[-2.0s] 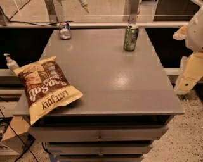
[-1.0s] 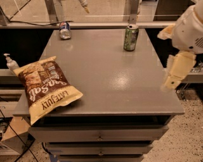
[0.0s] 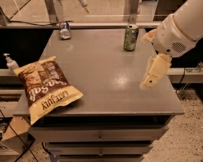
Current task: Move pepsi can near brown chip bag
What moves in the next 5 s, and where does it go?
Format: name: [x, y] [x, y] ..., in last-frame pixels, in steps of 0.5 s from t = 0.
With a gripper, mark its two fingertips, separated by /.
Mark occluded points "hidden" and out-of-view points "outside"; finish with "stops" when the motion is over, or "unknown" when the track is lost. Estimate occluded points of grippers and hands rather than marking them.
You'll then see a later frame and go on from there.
robot gripper: [142, 88]/[142, 39] [125, 74]/[130, 32] [113, 65]/[121, 28] [103, 57]/[113, 24] [93, 50]/[106, 21] [88, 48]/[102, 21] [81, 42]/[98, 20] [74, 38]/[92, 20] [67, 36]/[86, 20] [62, 35]/[80, 20] [57, 35]/[75, 21]

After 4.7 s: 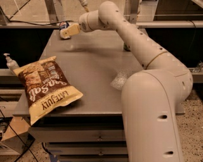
blue pepsi can: [65, 30] [65, 30] [65, 30] [65, 30] [65, 30] [65, 30] [64, 28] [64, 24] [63, 18] [63, 20] [62, 24]
robot gripper: [61, 35]/[79, 20] [55, 35]/[73, 22] [53, 34]/[70, 22] [51, 38]/[69, 25] [51, 39]/[69, 27] [55, 38]/[69, 29] [58, 34]/[69, 28] [59, 30]/[69, 24] [60, 25]/[70, 19] [60, 28]/[71, 21] [60, 31]/[71, 24]

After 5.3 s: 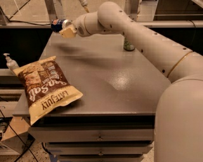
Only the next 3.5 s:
blue pepsi can: [62, 26] [63, 35] [65, 44] [67, 52] [72, 58] [71, 62] [69, 65] [75, 66]
robot gripper: [59, 33]/[70, 25] [61, 42]/[72, 34] [63, 52]/[74, 42] [66, 61]/[77, 50] [71, 66]/[82, 56] [69, 70]/[81, 60] [67, 75]/[79, 63] [63, 81]/[84, 59]

